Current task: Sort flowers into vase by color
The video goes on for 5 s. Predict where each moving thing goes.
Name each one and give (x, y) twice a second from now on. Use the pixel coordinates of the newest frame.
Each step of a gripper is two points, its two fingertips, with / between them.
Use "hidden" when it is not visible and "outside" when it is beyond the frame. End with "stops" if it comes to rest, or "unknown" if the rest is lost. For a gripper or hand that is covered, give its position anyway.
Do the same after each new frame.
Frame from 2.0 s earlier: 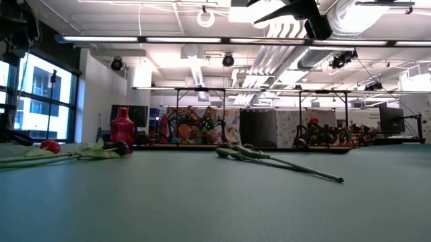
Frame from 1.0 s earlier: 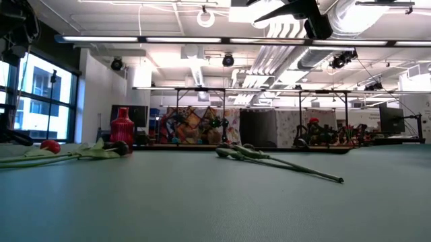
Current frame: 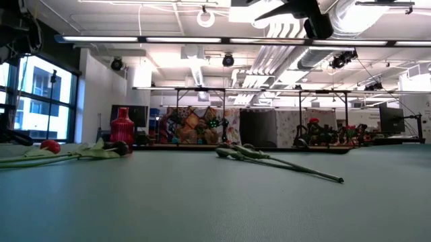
robot's left gripper: outside outside outside outside outside outside outside outside outside outside (136, 17)/(143, 8)
robot's right gripper: (249, 5)/(255, 19) (249, 5)/(256, 19) (251, 7)/(257, 21) (251, 6)/(258, 21) (252, 5)/(258, 20) (254, 8)/(259, 22) (257, 13)/(262, 27) (256, 15)/(262, 29) (239, 13)/(243, 26) outside (229, 6)/(231, 18)

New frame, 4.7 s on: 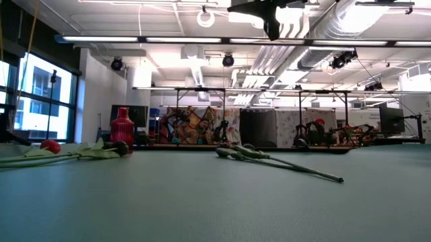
red tulip: (35, 151) (35, 151) (35, 151) (35, 151) (35, 151) (35, 151) (34, 152) (37, 151) (56, 141) (85, 76) hidden
robot's left gripper: outside (144, 39)/(151, 32) (124, 77)/(134, 75) (77, 109)/(90, 110) (46, 131)/(60, 133) (44, 143)/(55, 144) (41, 148)/(53, 149) (42, 151)/(52, 152) (71, 143)/(72, 143) (134, 65)/(135, 65) outside
robot's right gripper: outside/(228, 9) (233, 20)/(235, 31) (250, 53)/(253, 61) (251, 57)/(254, 64) (252, 59)/(255, 67) (254, 61)/(256, 68) (254, 62)/(256, 69) (253, 62)/(256, 69) (254, 59)/(257, 67) (256, 53)/(259, 62) (258, 50)/(262, 60)

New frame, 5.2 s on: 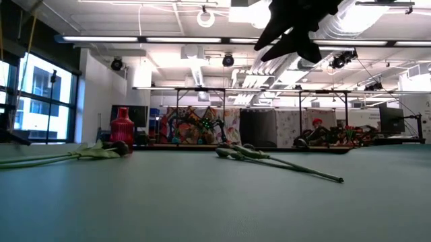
robot's right gripper: (257, 51)/(262, 60) (256, 52)/(263, 61) (257, 48)/(265, 57) (257, 51)/(266, 60) (250, 56)/(259, 66) (244, 45)/(252, 56) (241, 41)/(249, 53) stops

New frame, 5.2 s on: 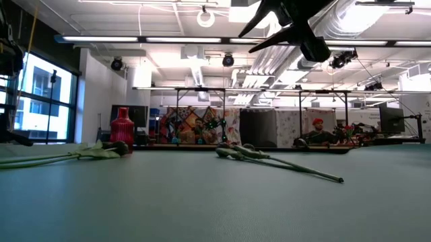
robot's left gripper: outside outside outside outside outside outside outside (148, 24)/(156, 11) (134, 90)/(146, 85) (113, 135)/(127, 135) (111, 148)/(124, 148)
robot's right gripper: (242, 39)/(250, 51) (242, 39)/(250, 51) (249, 46)/(257, 58) (251, 56)/(259, 66) (247, 67)/(255, 75) (245, 79)/(252, 86) (246, 85)/(251, 90) (249, 88)/(253, 92) (252, 90)/(256, 95) (255, 93)/(259, 97) (256, 94)/(260, 98)

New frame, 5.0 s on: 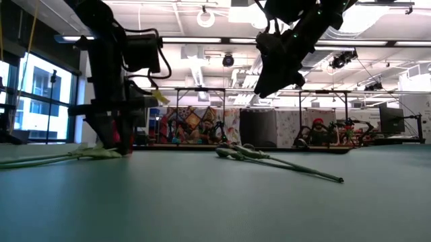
dark tulip: (80, 155) (86, 155) (98, 153) (122, 120) (147, 88) (142, 41) (128, 44) (128, 50) (128, 55) (128, 62) (127, 75)
robot's left gripper: (111, 148)/(124, 148) (122, 156)/(128, 155) (139, 144)/(140, 144) (148, 133)/(148, 133) (165, 73)/(165, 73) (145, 12)/(145, 12) (132, 18)/(132, 18) (132, 25)/(132, 25) (134, 25)/(134, 25) (133, 36)/(133, 36) (130, 51)/(134, 50)

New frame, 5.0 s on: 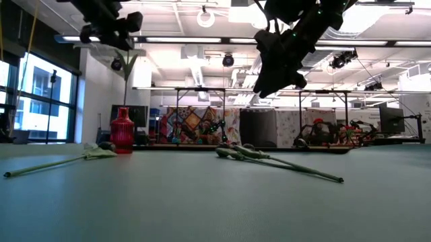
dark tulip: (127, 75) (122, 73) (126, 79) (127, 79) (139, 77) stops
dark tulip: (76, 158) (76, 158) (76, 158) (76, 158) (76, 158) (76, 158) (76, 158) (76, 158) (78, 158) (85, 159) (91, 159)
robot's left gripper: (130, 51)/(134, 50) (123, 46)/(132, 42) (124, 54)/(132, 49) (124, 48)/(132, 43) (128, 30)/(134, 23) (132, 27)/(138, 18) (135, 33)/(141, 24) (112, 98)/(122, 94) (98, 133)/(108, 132) (101, 154)/(115, 154) (116, 156)/(118, 156)
robot's right gripper: (256, 93)/(260, 98) (255, 92)/(260, 97) (255, 91)/(260, 97) (256, 91)/(262, 97) (256, 92)/(262, 98) (256, 92)/(262, 98) (257, 95)/(262, 100) (260, 97)/(265, 102) (267, 102)/(272, 106) (277, 106)/(281, 110) (280, 107)/(284, 111)

